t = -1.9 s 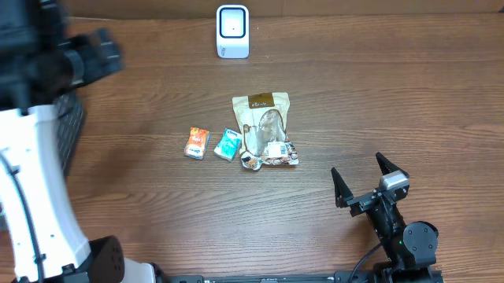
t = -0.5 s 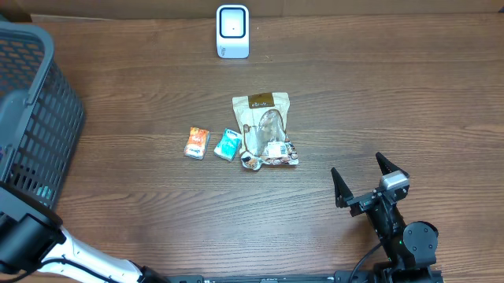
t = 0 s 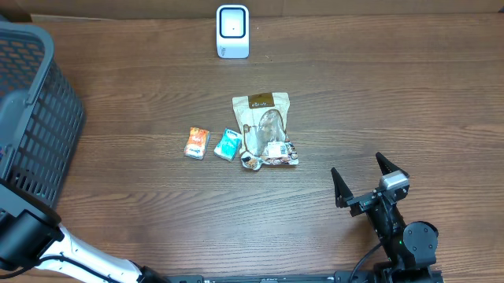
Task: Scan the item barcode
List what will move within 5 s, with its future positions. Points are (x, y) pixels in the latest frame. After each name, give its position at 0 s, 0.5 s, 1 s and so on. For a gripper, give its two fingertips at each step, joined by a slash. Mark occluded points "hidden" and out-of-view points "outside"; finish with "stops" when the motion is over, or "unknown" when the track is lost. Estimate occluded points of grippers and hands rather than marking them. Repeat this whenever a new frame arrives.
orange tissue pack: (197, 143) (197, 143) (197, 143) (197, 143) (197, 143) (206, 143) (242, 147) (247, 148) stops
small teal tissue pack: (228, 145) (228, 145) (228, 145) (228, 145) (228, 145) (228, 145) (261, 151) (266, 154) stops
beige and brown snack pouch: (264, 130) (264, 130) (264, 130) (264, 130) (264, 130) (264, 130) (288, 127) (295, 127) stops
teal wipes packet: hidden (19, 182) (25, 57) (86, 91) (147, 126) (186, 143) (219, 144) (219, 138) stops
robot's left gripper: (26, 210)/(26, 209) (9, 187)/(9, 186) (28, 71)/(29, 70) (161, 102)/(162, 102) (171, 130)/(172, 130) (187, 141)/(188, 140) (210, 144)/(229, 140) (183, 108)/(219, 101) (1, 87)/(46, 52) outside outside

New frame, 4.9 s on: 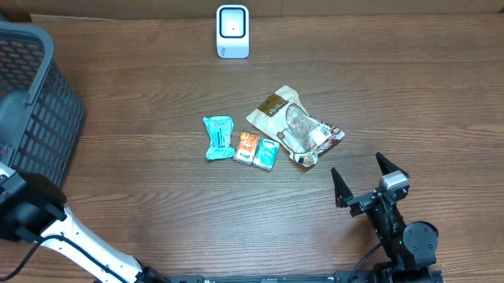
robot's left gripper: outside outside outside outside/(1, 132) outside outside outside outside outside/(5, 136) outside/(14, 102) outside

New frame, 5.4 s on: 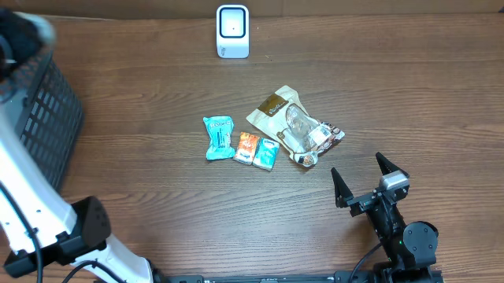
jar with green lid: (37, 31) (151, 52) (183, 69) (215, 86) (241, 101) (239, 106) (235, 112) (235, 119) stops
robot's left gripper: (11, 56)/(34, 36) (126, 61)/(151, 52) (193, 89)/(214, 86) (222, 92)/(242, 92) (224, 95)/(244, 97) (225, 102)/(244, 103) (222, 110)/(242, 112) (222, 117)/(242, 121) (214, 115)/(250, 122) (182, 79)/(227, 86) (65, 80)/(122, 75)

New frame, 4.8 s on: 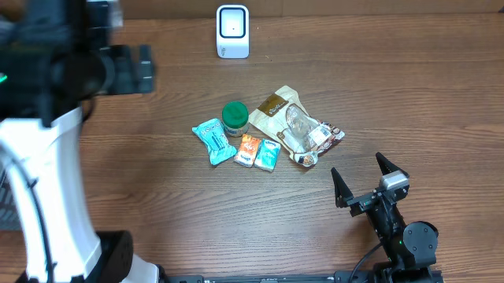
grey plastic basket: (30, 126) (30, 126) (30, 126) (24, 119) stops
robot's left gripper: (92, 76)/(147, 70) (81, 91)/(128, 89) (68, 78)/(113, 78) (45, 68)/(91, 66) (33, 59)/(82, 55) outside/(40, 48) outside/(37, 81) outside/(53, 89) stops

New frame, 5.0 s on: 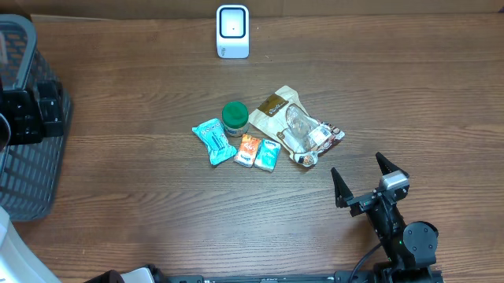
small teal tissue pack: (268, 155) (268, 155) (268, 155) (268, 155) (268, 155) (268, 155) (267, 155) (268, 152) (270, 146) (272, 139) (269, 123)
robot's right gripper: (335, 169)/(375, 154) (335, 169)/(375, 154) (325, 180)/(359, 161) (339, 172)/(377, 151) (328, 151)/(360, 135) (304, 135)/(320, 139) (271, 158)/(290, 163) (268, 161)/(284, 166) (268, 167)/(277, 170) (280, 174)/(280, 175) (274, 138)/(274, 138)

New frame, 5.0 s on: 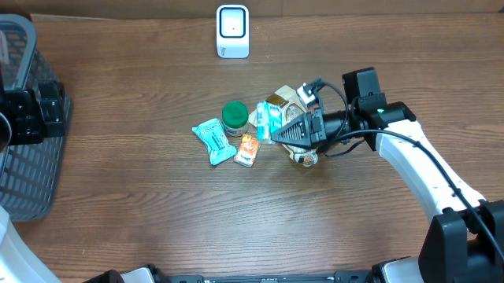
small teal tissue pack: (269, 123) (265, 97) (237, 115) (244, 88) hidden hidden hidden (239, 6) hidden (291, 16) (376, 76)
robot's right gripper: (274, 138)/(274, 138) (272, 115)/(272, 115) (244, 137)/(244, 137) (253, 120)/(253, 120) (266, 27)/(266, 27) outside (245, 12)/(245, 12) (249, 12)/(249, 12) (246, 20)/(246, 20) (314, 42)/(314, 42) (381, 97)/(381, 97)

